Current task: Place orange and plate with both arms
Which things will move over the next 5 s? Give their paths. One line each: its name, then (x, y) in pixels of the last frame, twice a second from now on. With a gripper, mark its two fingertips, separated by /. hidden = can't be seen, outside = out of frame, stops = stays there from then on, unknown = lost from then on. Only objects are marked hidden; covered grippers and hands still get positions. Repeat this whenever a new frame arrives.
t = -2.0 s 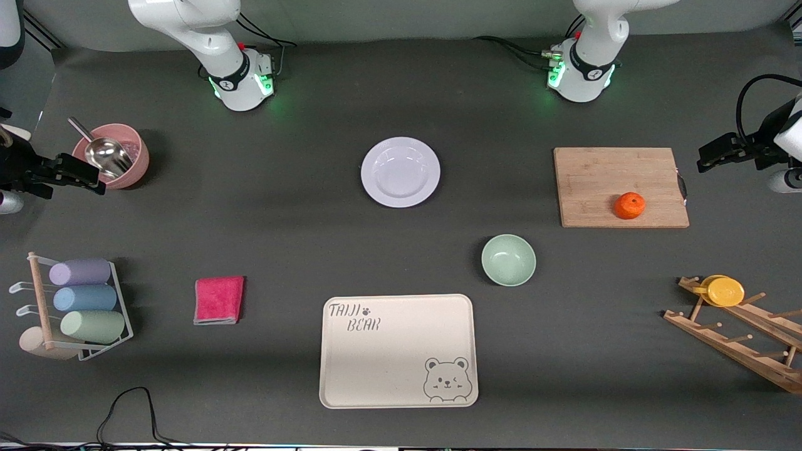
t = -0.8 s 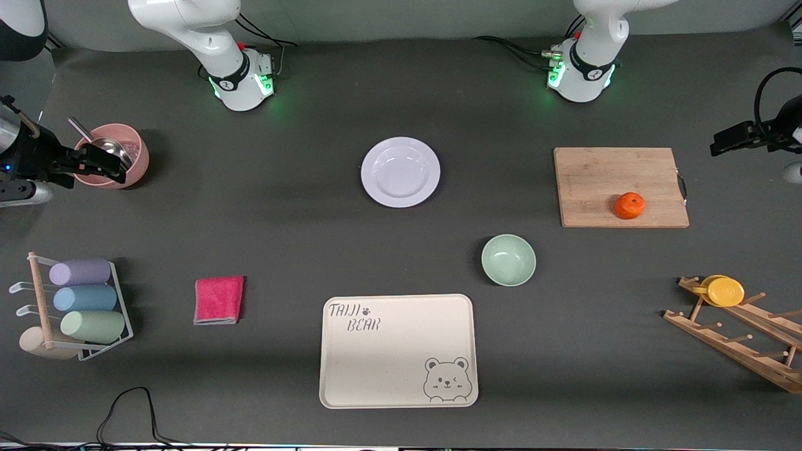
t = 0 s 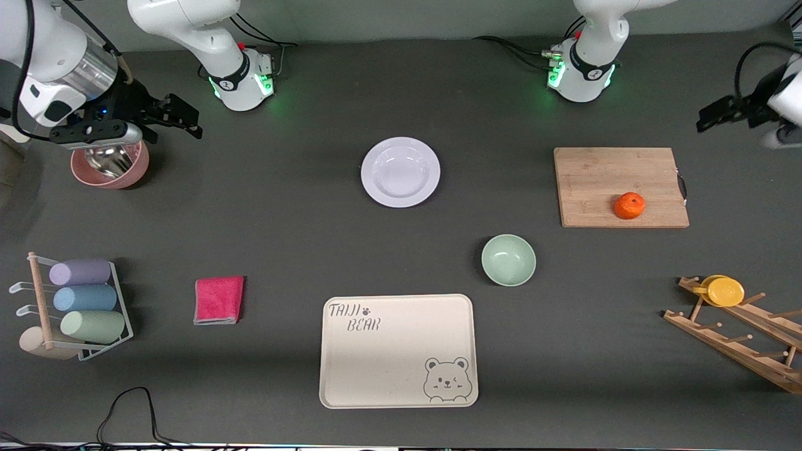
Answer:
orange: (630, 205) (630, 205) (630, 205) (627, 205) (625, 206) (626, 206) (647, 190) (682, 160) (670, 142) (550, 160) (475, 183)
robot's left gripper: (700, 127)/(748, 123) (649, 193)/(686, 190) (632, 205)/(667, 204) (613, 208)/(646, 206) (609, 207)/(640, 205) (612, 208)/(636, 206) (628, 201)/(654, 199) (684, 164)/(718, 161) (658, 140)/(695, 138) (522, 169)/(555, 162) (430, 180)/(458, 171)
robot's right gripper: (158, 140)/(199, 136) (189, 133)/(223, 126) (226, 140)/(244, 127) (269, 149)/(276, 134) (287, 166)/(291, 150) (307, 172)/(307, 156) (315, 170)/(313, 155) (315, 171)/(314, 157) (313, 174)/(313, 161) stops

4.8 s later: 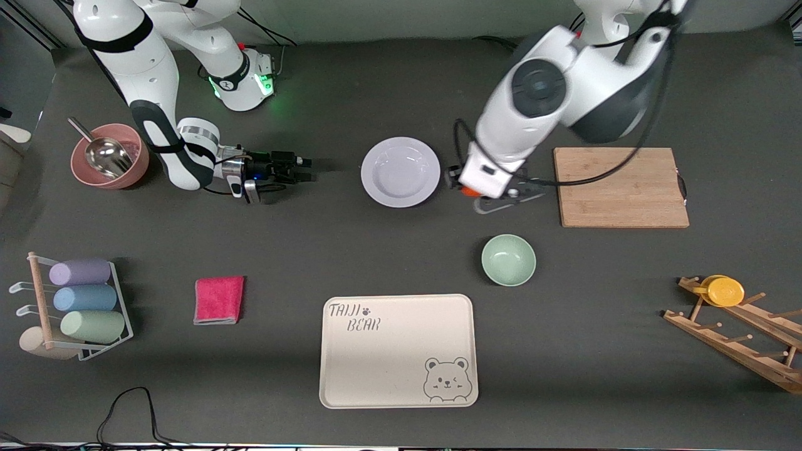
orange: (475, 183) hidden hidden hidden hidden (399, 182) (399, 182) (399, 182) (403, 182) stops
robot's left gripper: (454, 184)/(482, 175) (407, 182)/(432, 173) (393, 180)/(416, 173) (389, 182)/(412, 174) (384, 178)/(413, 167) (388, 183)/(418, 171) (435, 206)/(469, 193) (554, 224)/(597, 217) (683, 217)/(732, 212) (704, 211)/(753, 204) (695, 208)/(745, 202)
robot's right gripper: (312, 177)/(312, 164) (312, 177)/(312, 164) (312, 177)/(312, 164) (316, 174)/(316, 168) (316, 175)/(317, 170) (317, 177)/(317, 171) (319, 180)/(320, 174) (342, 182)/(342, 177) (365, 187)/(366, 181) (374, 188)/(375, 182) (376, 187)/(377, 181)

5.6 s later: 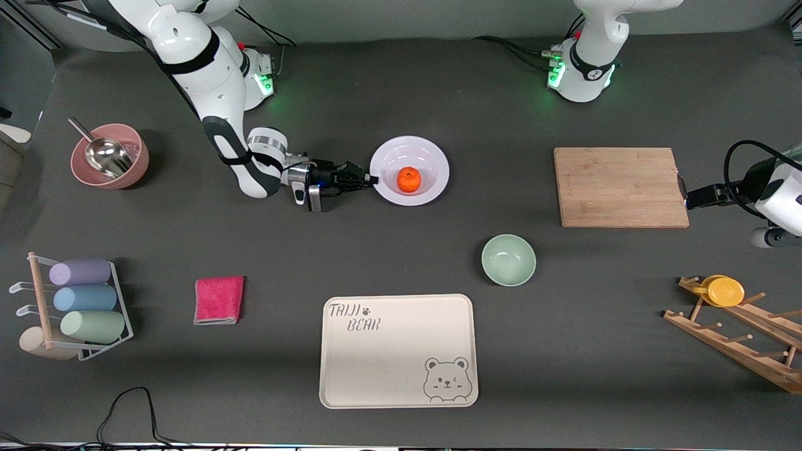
orange: (409, 179) (408, 179) (388, 179) (382, 184) (385, 231) (391, 316) (396, 357) stops
pale lavender plate: (410, 170) (408, 171) (387, 169) (380, 173) (383, 220) (390, 303) (396, 343) stops
robot's right gripper: (379, 182)/(379, 181) (378, 184)/(379, 183) (353, 186)/(353, 186) (337, 173)/(337, 172) (342, 242)/(342, 242) (344, 328)/(344, 328) (353, 356)/(353, 356) (357, 355)/(357, 355) (360, 353)/(360, 353) stops

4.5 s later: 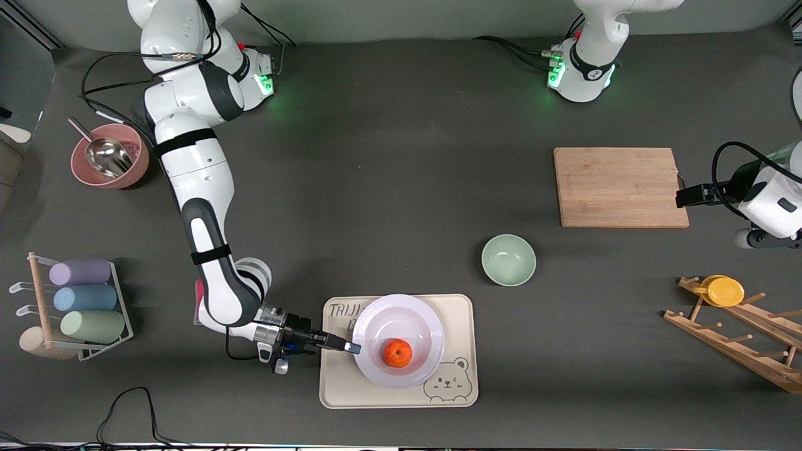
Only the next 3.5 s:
robot's left gripper: (680, 202)/(729, 198) (682, 202)/(731, 198) (684, 203)/(735, 199) (686, 203)/(737, 198) (689, 202)/(740, 198) (690, 199)/(742, 194) (694, 178)/(746, 172) (698, 173)/(750, 165)
robot's right gripper: (360, 350)/(361, 350) (356, 349)/(360, 348) (346, 350)/(352, 349) (308, 346)/(318, 343) (238, 300)/(257, 294) (121, 227)/(158, 217) (80, 206)/(124, 201) (74, 207)/(120, 203)

